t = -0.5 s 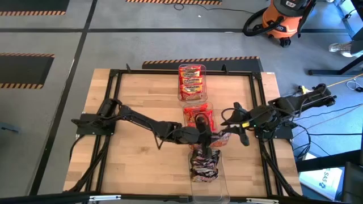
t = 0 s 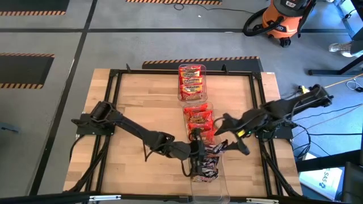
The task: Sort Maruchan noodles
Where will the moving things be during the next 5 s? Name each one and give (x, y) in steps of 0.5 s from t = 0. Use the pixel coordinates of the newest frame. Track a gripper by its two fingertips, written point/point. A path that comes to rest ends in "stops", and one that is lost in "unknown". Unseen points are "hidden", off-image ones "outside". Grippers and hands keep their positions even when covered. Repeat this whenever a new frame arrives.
black noodle packet: (214, 149) (211, 151) (208, 152) (209, 160) (212, 186) (209, 192) (207, 186) stops
robot's left gripper: (215, 149)/(215, 151) (213, 146)/(213, 148) (213, 148)/(214, 152) (188, 159)/(188, 166) (176, 175)/(176, 182) (173, 184)/(174, 191) (173, 185)/(174, 192) (174, 185)/(174, 192) (175, 184)/(175, 191) (175, 173)/(175, 175) (168, 141)/(168, 141)
robot's right gripper: (222, 150)/(216, 137) (213, 157)/(209, 144) (211, 154)/(210, 148) (213, 157)/(211, 152) (219, 187)/(217, 182) (215, 196)/(215, 190) (211, 189)/(211, 183) (208, 190)/(208, 182) (215, 191)/(215, 180) (218, 164)/(217, 156) (222, 143)/(222, 141)

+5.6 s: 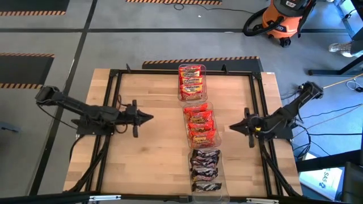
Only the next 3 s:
robot's left gripper: (154, 117)/(154, 118) (149, 112)/(149, 112) (148, 110)/(148, 110) (144, 111)/(144, 112) stops

